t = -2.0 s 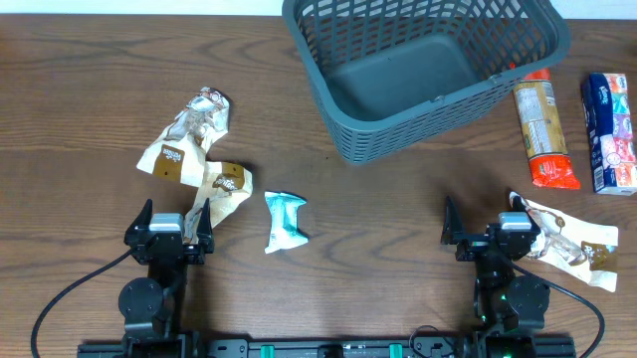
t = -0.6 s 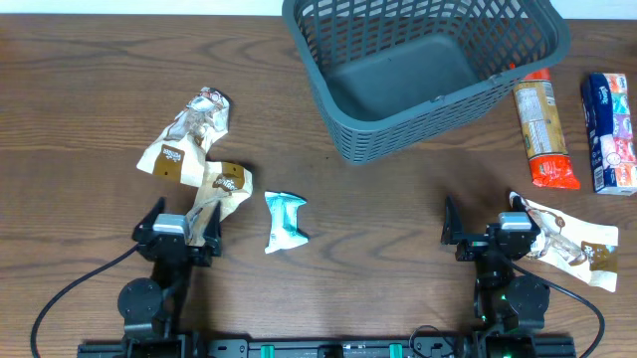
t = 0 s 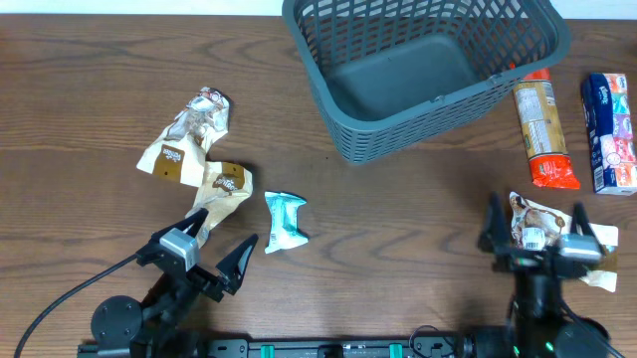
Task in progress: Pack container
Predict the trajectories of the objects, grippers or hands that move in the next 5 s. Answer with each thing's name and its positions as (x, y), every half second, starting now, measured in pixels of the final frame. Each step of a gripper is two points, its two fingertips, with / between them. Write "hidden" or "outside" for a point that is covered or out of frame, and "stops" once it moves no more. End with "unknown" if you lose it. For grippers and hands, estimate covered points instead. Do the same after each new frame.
robot's left gripper: (207, 212)/(247, 234) (227, 221)/(262, 251) (242, 225)/(272, 270) (227, 166)/(262, 222) (221, 160)/(251, 195) (264, 144)/(314, 166) (364, 179)/(412, 209) (376, 184)/(425, 214) (377, 181)/(427, 211) (395, 179)/(396, 180) (408, 172)/(409, 172)
robot's right gripper: (504, 198)/(573, 206) (434, 318)/(483, 277) (434, 287)/(473, 242) (484, 82)/(545, 79) (516, 62)/(592, 61) (523, 60)/(600, 65) (502, 20)/(563, 21) outside outside outside (498, 14)/(498, 14)

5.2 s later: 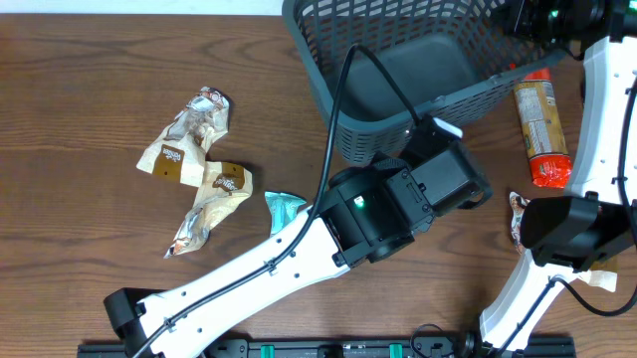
robot's left gripper: (408, 172)/(409, 172) (383, 155)/(384, 155) (389, 149)/(390, 149) (367, 128)/(368, 128) (354, 117)/(355, 117) (350, 114)/(351, 115) (340, 108)/(340, 108) (339, 107)/(340, 107) (333, 103)/(334, 103) (330, 102)/(337, 104) (316, 98)/(351, 108)
robot's right gripper: (496, 17)/(496, 17) (496, 28)/(496, 28) (501, 36)/(501, 36) (503, 45)/(503, 45) (493, 49)/(493, 49) (497, 60)/(497, 60) (497, 64)/(497, 64) (500, 70)/(500, 70) (501, 72)/(501, 72) (499, 72)/(502, 72) (469, 59)/(517, 62)

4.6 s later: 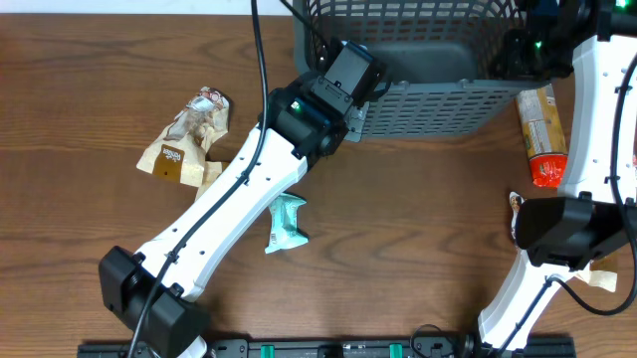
robot's left gripper: (325, 100)/(342, 105) (315, 100)/(350, 109) (315, 106)/(358, 121) (225, 109)/(294, 125) (185, 122)/(256, 138) (176, 120)/(248, 135) (174, 122)/(246, 138) (171, 127)/(242, 144) stops
robot's right gripper: (491, 68)/(510, 70) (464, 51)/(511, 55) (459, 18)/(503, 20) (587, 12)/outside outside outside (617, 124)/outside (604, 133)/outside (598, 138)/outside (590, 149)/outside (601, 159)/(607, 161)

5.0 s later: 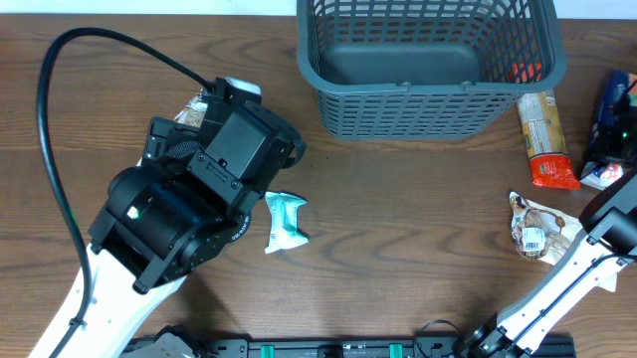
blue multicolour tissue pack: (613, 130) (627, 114) (600, 49) (541, 18) (523, 30) (511, 38) (510, 38) (501, 42) (479, 51) (470, 55) (470, 55)
robot's left gripper: (170, 128)/(241, 146) (170, 129)/(241, 146) (170, 129)/(240, 146) (167, 132)/(238, 150) (162, 139)/(232, 159) (162, 139)/(232, 159) (162, 139)/(232, 159) (161, 141)/(231, 161) stops
robot's right gripper: (601, 160)/(605, 161) (634, 107)/outside (612, 6)/(621, 7) outside (505, 28)/(513, 27) (489, 41)/(508, 40) (487, 39)/(511, 37) (483, 35)/(515, 33) (479, 13)/(521, 10) outside (632, 70)/outside

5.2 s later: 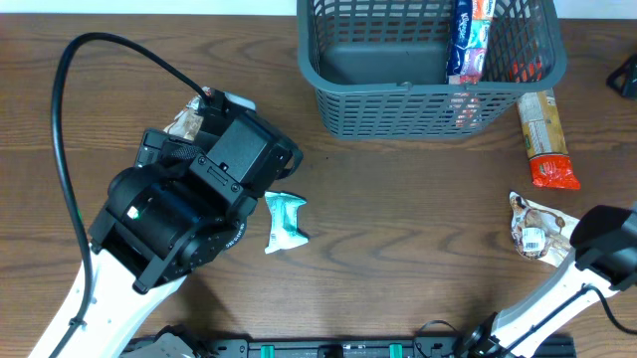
tan pasta packet with red ends: (542, 125) (542, 125) (542, 125) (542, 125) (541, 122) (560, 104) (611, 50) (581, 26) (483, 29) (453, 36) (442, 45)
robot's left gripper: (159, 143)/(229, 164) (158, 145)/(227, 166) (157, 146)/(226, 167) (157, 146)/(226, 167) (157, 146)/(226, 167) (157, 146)/(226, 167) (157, 146)/(226, 167) (157, 146)/(226, 167) (156, 147)/(225, 169) (155, 148)/(225, 169) (152, 152)/(221, 174)
robot's right gripper: (613, 83)/outside (536, 110)/(585, 104) (522, 118)/(567, 114) (512, 130)/(556, 127) (540, 130)/(541, 130) (556, 120)/(557, 120) outside outside outside (452, 17)/(454, 17) (441, 33)/(443, 32)

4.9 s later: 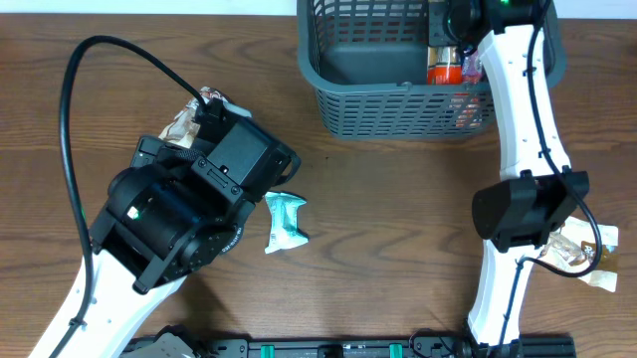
tan pasta packet with red ends: (445, 42) (432, 58) (426, 62) stops
robot's right gripper: (442, 31)/(444, 31) (425, 49)/(450, 48) (419, 34)/(464, 31) outside (634, 24)/outside outside (625, 180)/(628, 237) (550, 208)/(552, 256) (547, 219)/(546, 266) (544, 223)/(549, 270) (549, 224)/(556, 270)

